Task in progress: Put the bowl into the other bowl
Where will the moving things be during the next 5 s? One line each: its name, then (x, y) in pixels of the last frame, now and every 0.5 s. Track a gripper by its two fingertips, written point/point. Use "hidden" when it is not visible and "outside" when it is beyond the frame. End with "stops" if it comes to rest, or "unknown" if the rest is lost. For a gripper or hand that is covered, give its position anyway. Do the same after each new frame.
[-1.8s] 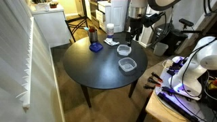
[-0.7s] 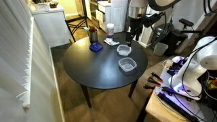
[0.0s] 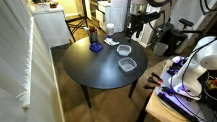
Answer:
gripper: (137, 38)/(129, 42) (134, 40)/(126, 43) (128, 46)/(120, 49) (125, 47)/(117, 50) (125, 47)/(117, 50) (125, 48)/(117, 50) (123, 50)/(116, 51) (123, 51)/(115, 53) (121, 52)/(114, 54) (119, 54)/(112, 56) (118, 62)/(110, 62)

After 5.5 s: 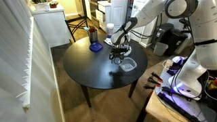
clear plastic bowl: (127, 65) (128, 65) (130, 65) (130, 65) (130, 63) (129, 56) (130, 49) (128, 46) (126, 46) (124, 47) (124, 48)
gripper: (121, 63)/(113, 63) (127, 61)/(119, 63) (127, 62)/(121, 63) (125, 63)/(122, 64) (124, 63)/(123, 63) (123, 55)/(122, 55) (124, 45)/(123, 45) (123, 41)/(123, 41) (122, 42)/(122, 42) (121, 42)/(120, 41) (121, 42)/(120, 42)

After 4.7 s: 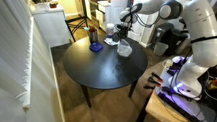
gripper: (121, 41)/(120, 41) (121, 43)/(119, 42) (123, 43)/(117, 42) (123, 45)/(117, 44) (121, 45)/(118, 45) (120, 45)/(120, 45) (120, 47)/(120, 47) (119, 48)/(119, 48) (118, 45)/(118, 45) (120, 42)/(118, 42) unknown

